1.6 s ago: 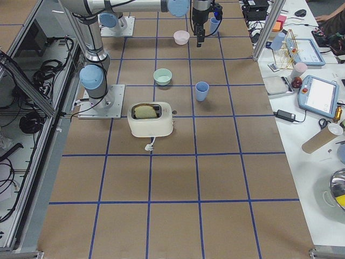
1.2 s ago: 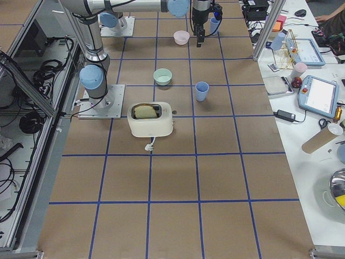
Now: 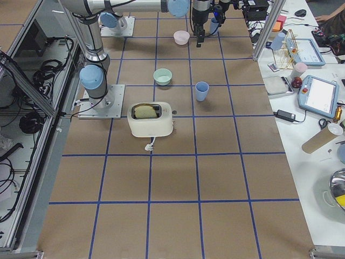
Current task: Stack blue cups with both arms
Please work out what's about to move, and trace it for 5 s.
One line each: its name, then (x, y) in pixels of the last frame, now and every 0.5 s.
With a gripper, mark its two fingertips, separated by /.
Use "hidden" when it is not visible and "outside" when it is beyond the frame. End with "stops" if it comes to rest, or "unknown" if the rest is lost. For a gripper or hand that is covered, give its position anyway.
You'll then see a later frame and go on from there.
blue cup: (215, 26) (213, 27) (210, 32) (207, 37) (204, 41) (200, 46) (197, 50) (195, 53) hidden hidden hidden
left gripper: (199, 46)/(200, 43) (199, 46)/(200, 43) (199, 46)/(200, 43) (199, 46)/(200, 43) (199, 47)/(200, 43) (200, 48)/(201, 44) (200, 49)/(201, 45) (201, 57)/(202, 53) (203, 78)/(203, 73) (204, 98)/(204, 92) (204, 95)/(204, 90)
right gripper: (217, 23)/(220, 25) (216, 24)/(218, 24) (213, 28)/(215, 29) (210, 33)/(212, 34) (206, 36)/(209, 37) (203, 35)/(207, 35) (200, 33)/(205, 34) (198, 32)/(204, 33) outside outside outside

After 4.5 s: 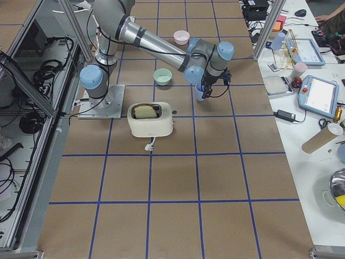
blue cup: (202, 91) (202, 90) (202, 88) (201, 76) (198, 59) (196, 41) (198, 40) (199, 42) (197, 45) stops
left gripper: (204, 98)/(204, 92) (204, 95)/(204, 90) (203, 92)/(203, 89) (202, 78)/(202, 76) (199, 60)/(199, 58) (197, 42)/(197, 39) (199, 40)/(199, 38) (199, 43)/(200, 40) (199, 46)/(199, 42) (198, 49)/(199, 44) (201, 50)/(202, 45)

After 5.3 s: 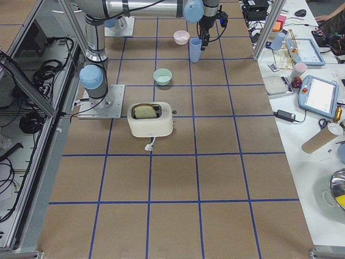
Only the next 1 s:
left gripper: (203, 50)/(204, 46) (202, 46)/(203, 42) (201, 43)/(202, 39)

